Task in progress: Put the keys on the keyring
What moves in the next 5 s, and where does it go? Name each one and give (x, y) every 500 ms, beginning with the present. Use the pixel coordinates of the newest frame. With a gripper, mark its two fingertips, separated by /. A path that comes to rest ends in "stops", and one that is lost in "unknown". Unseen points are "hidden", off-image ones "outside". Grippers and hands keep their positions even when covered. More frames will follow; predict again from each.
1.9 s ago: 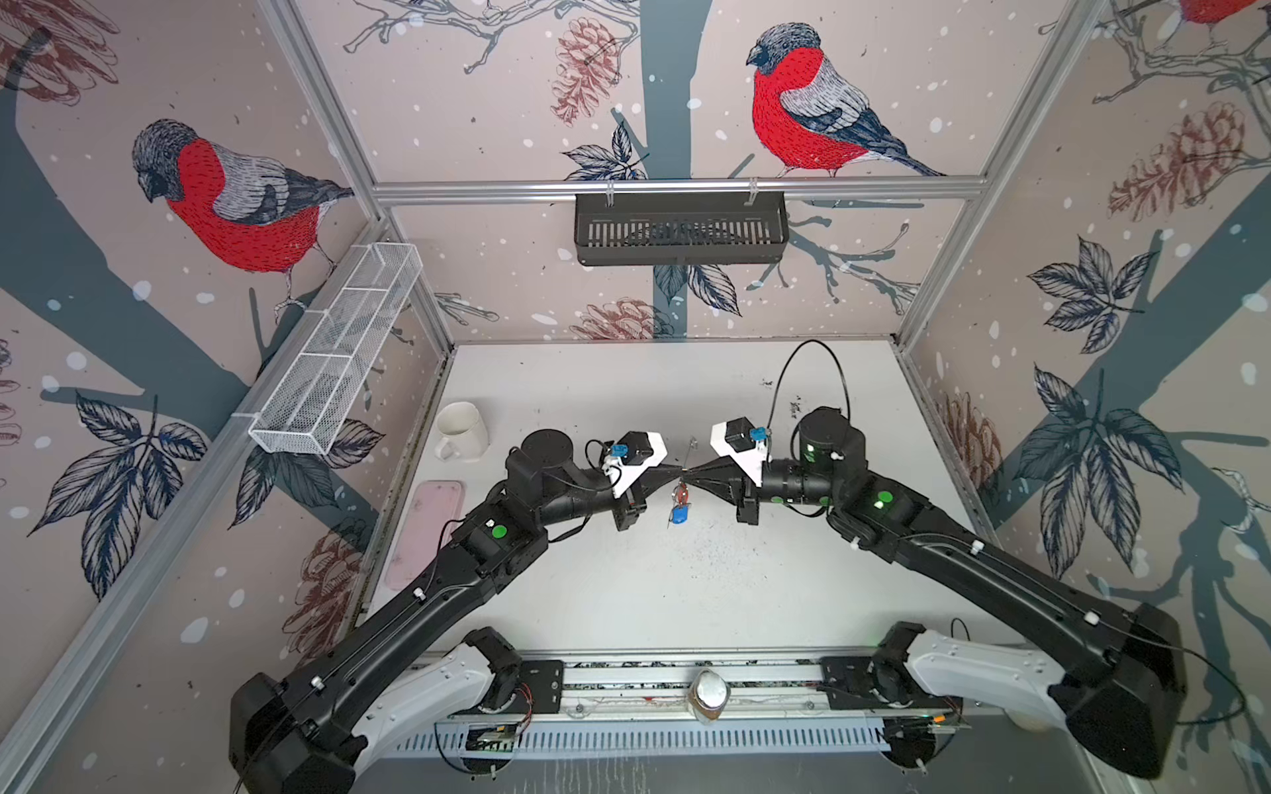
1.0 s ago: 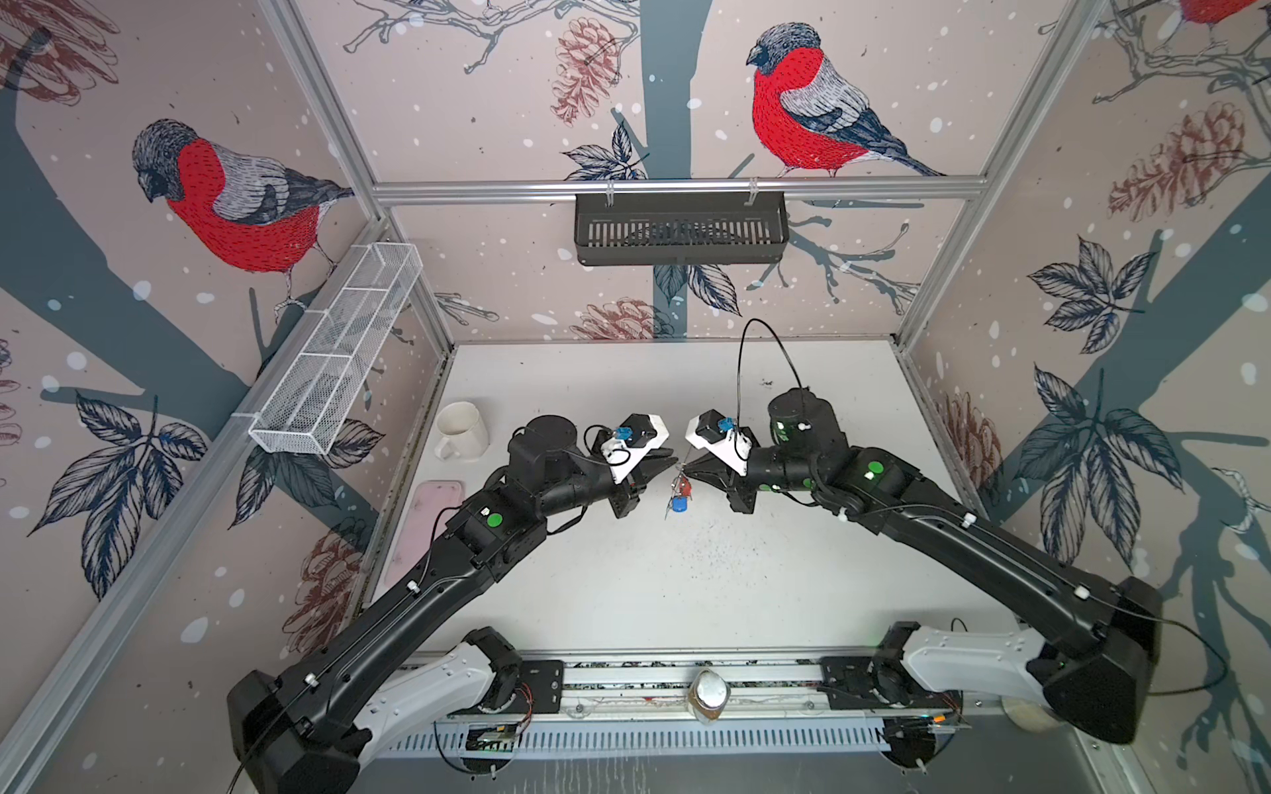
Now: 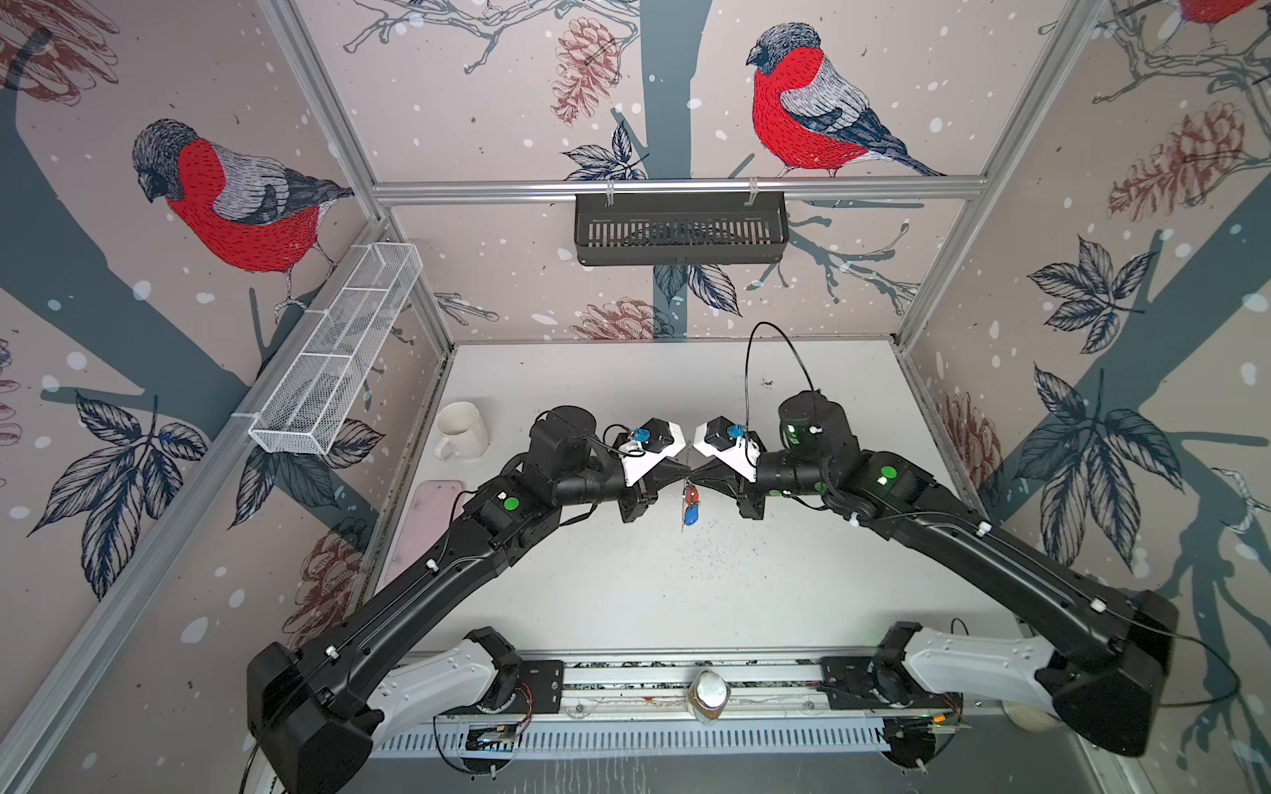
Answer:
flat metal keyring: (685, 486) (684, 486) (687, 488) (689, 481) (673, 470) (664, 468) (667, 466) (673, 471) (680, 477) stops
blue-capped key: (691, 512) (687, 514) (691, 515) (692, 509) (688, 490) (676, 491) (675, 495) (684, 498) (693, 502) (688, 507) (685, 509)

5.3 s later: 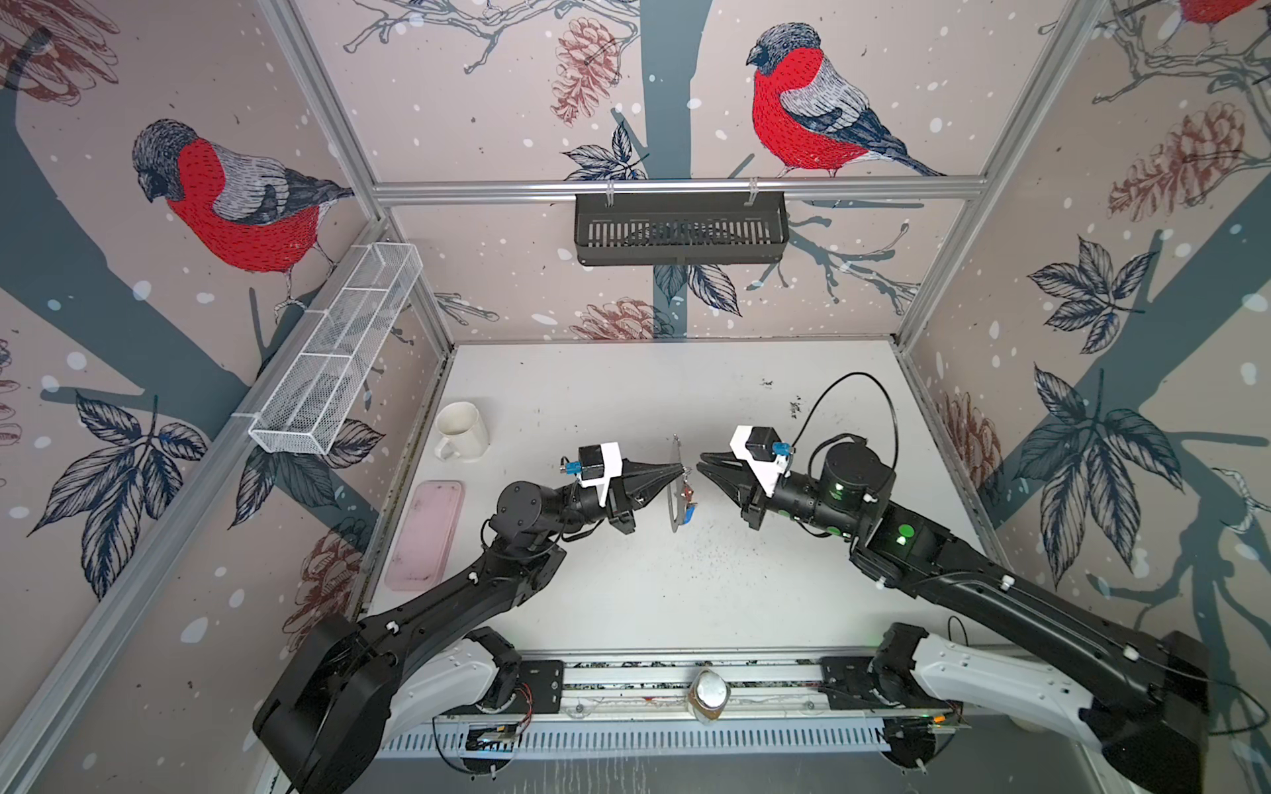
flat metal keyring: (675, 482) (671, 476) (660, 471) (661, 474) stops
blue-capped key: (687, 508) (678, 501) (661, 495) (661, 500) (660, 502) (654, 502) (647, 502) (647, 500) (647, 504) stops
red-capped key: (685, 492) (677, 484) (663, 477) (663, 483) stops
robot's left gripper: (681, 467)/(681, 467) (668, 452)/(668, 452) (658, 449)/(658, 450) (657, 454)/(657, 454) stops
robot's right gripper: (697, 465)/(700, 457) (695, 466)/(698, 459) (685, 462)/(688, 455) (669, 463)/(672, 454) (663, 467)/(666, 457) (661, 469)/(663, 461) (657, 468)/(658, 462) (653, 468)/(655, 459) (661, 471)/(664, 459) (664, 466)/(665, 462) (660, 476)/(663, 467)

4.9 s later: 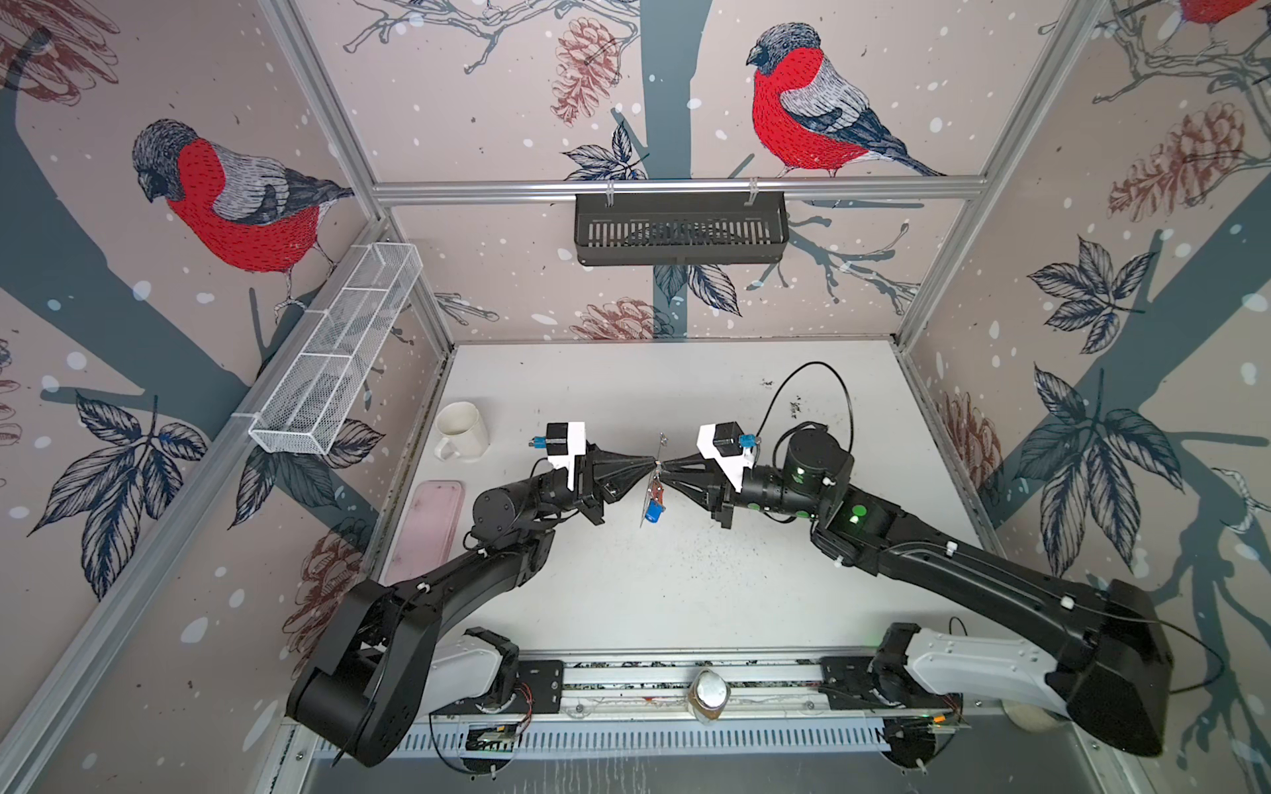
blue-capped key: (653, 508) (660, 507) (658, 508) (658, 502) (660, 497) (662, 501) (664, 504) (668, 506) (671, 507) (678, 507) (681, 500)

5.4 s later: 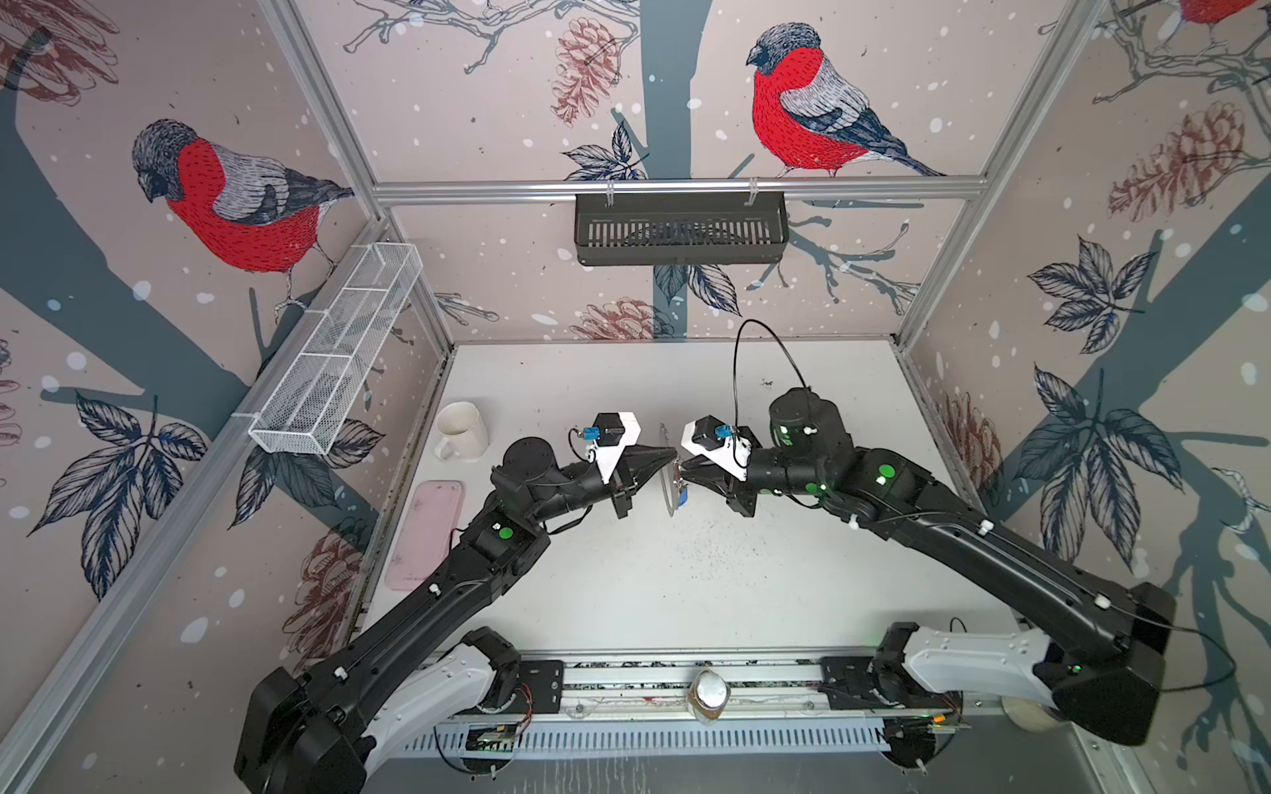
flat metal keyring: (667, 470) (654, 469) (653, 470) (664, 489) (665, 487) (662, 490) stops
blue-capped key: (683, 494) (670, 504) (662, 502) (695, 513) (667, 525) (672, 521) (674, 520) (665, 525) (656, 530) (655, 532) (669, 526)
red-capped key: (679, 480) (672, 486) (664, 484) (687, 497) (669, 506) stops
robot's left gripper: (675, 452)/(675, 452) (677, 456)/(677, 456) (677, 461)/(677, 461) (673, 469)/(673, 469) (666, 476)/(666, 476) (664, 477)/(664, 477) stops
robot's right gripper: (679, 473)/(681, 466) (666, 476)/(667, 473) (653, 489)/(653, 486) (681, 487)/(684, 472) (692, 474)/(694, 467) (681, 494)/(682, 486) (674, 490)/(675, 482) (665, 492)/(665, 485) (660, 496)/(661, 479) (674, 485)/(675, 479) (672, 493)/(672, 490)

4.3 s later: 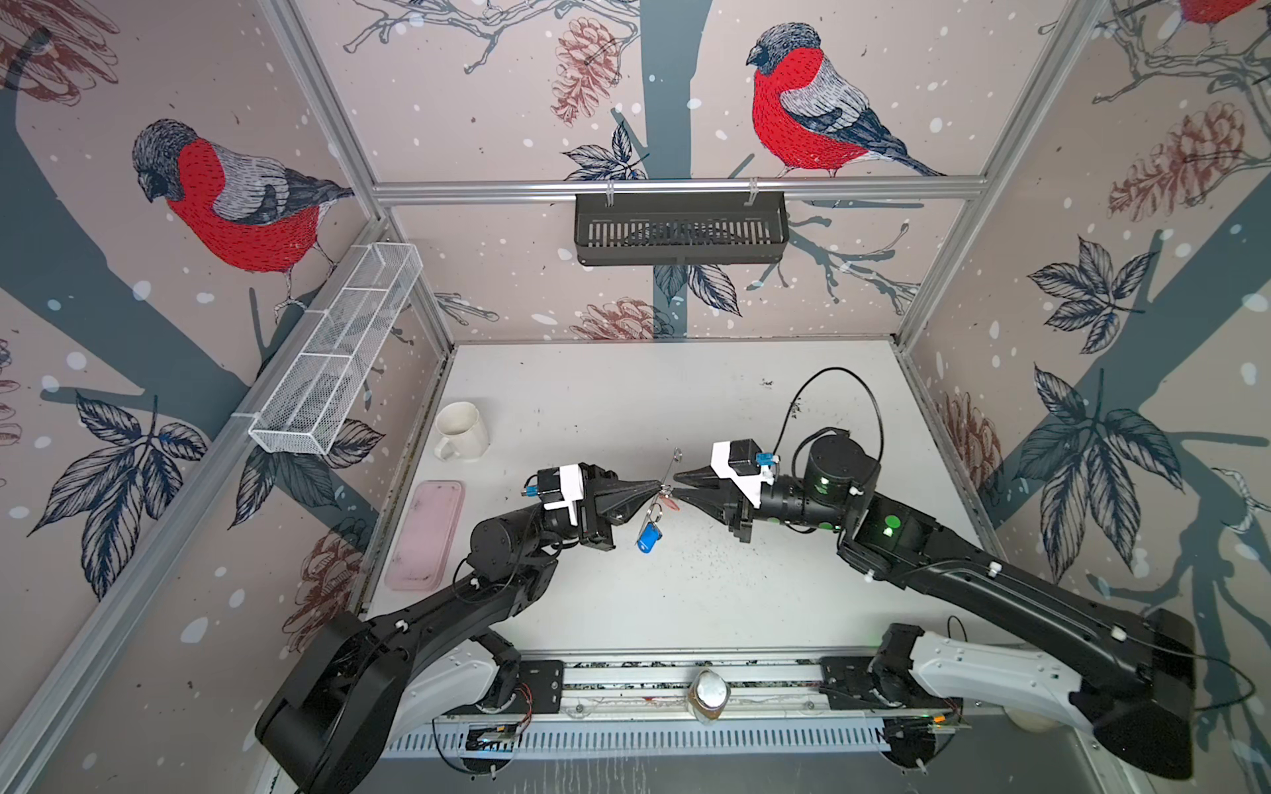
blue-capped key: (649, 534) (666, 527) (667, 526) (665, 526) (664, 526) (662, 526) (663, 525) (671, 521) (675, 514) (677, 504) (677, 496)
robot's left gripper: (658, 484)/(659, 484) (658, 483)/(658, 484) (657, 485)/(657, 486) (657, 484)/(657, 485) (657, 482)/(657, 483) (656, 482)/(656, 482) (654, 482)/(654, 482) (649, 472)/(650, 483) (652, 473)/(654, 485) (648, 461)/(651, 471) (667, 451)/(672, 460)
robot's right gripper: (673, 490)/(675, 479) (674, 488)/(674, 485) (667, 496)/(667, 493) (661, 494)/(662, 491) (661, 494)/(662, 489) (659, 490)/(659, 489) (659, 490)/(659, 490) (657, 487)/(657, 487) (659, 482)/(659, 482) (662, 471)/(662, 471) (664, 458)/(664, 458)

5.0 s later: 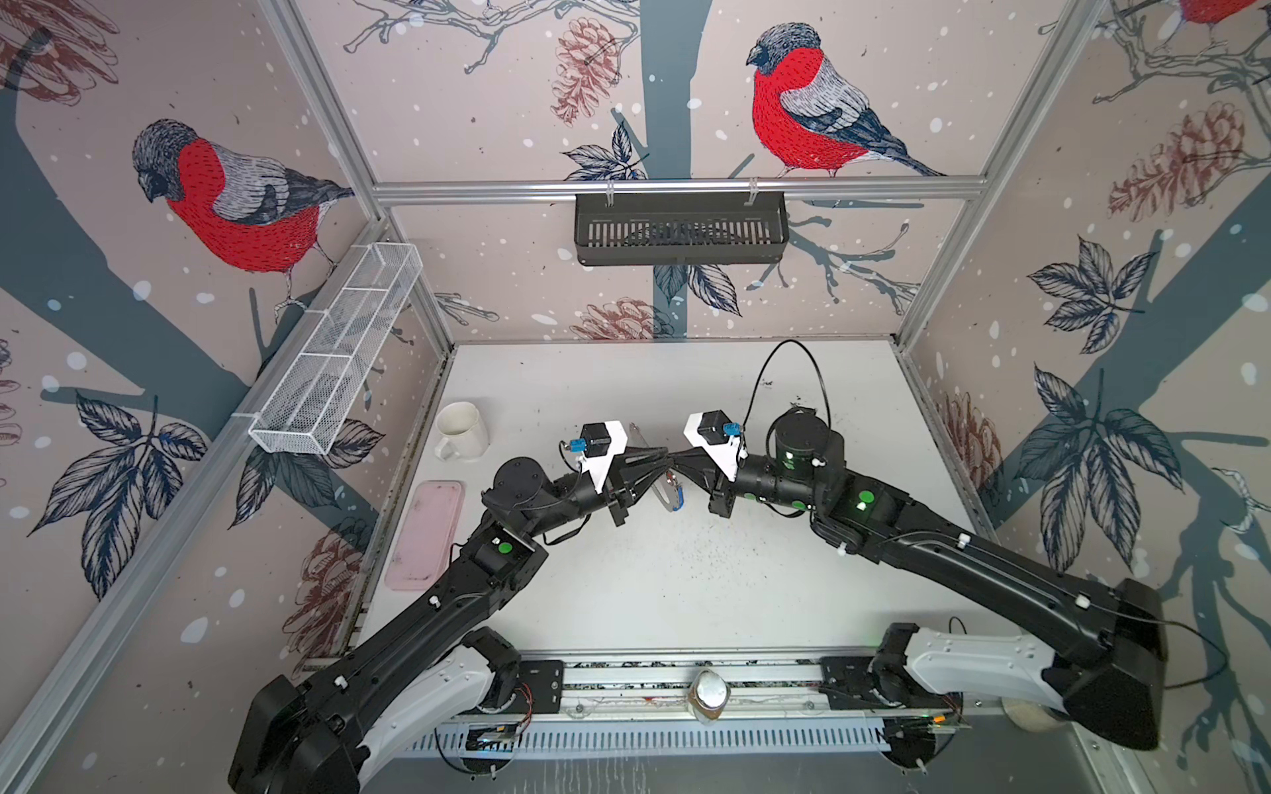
robot's right gripper: (664, 458)/(664, 458) (665, 457)/(665, 457) (666, 458)/(666, 458) (664, 470)/(666, 462) (656, 480)/(657, 473) (678, 488)/(683, 469) (684, 475)/(687, 467) (675, 482)/(678, 472) (668, 483)/(670, 474) (667, 475)/(667, 474) (673, 469)/(674, 468)

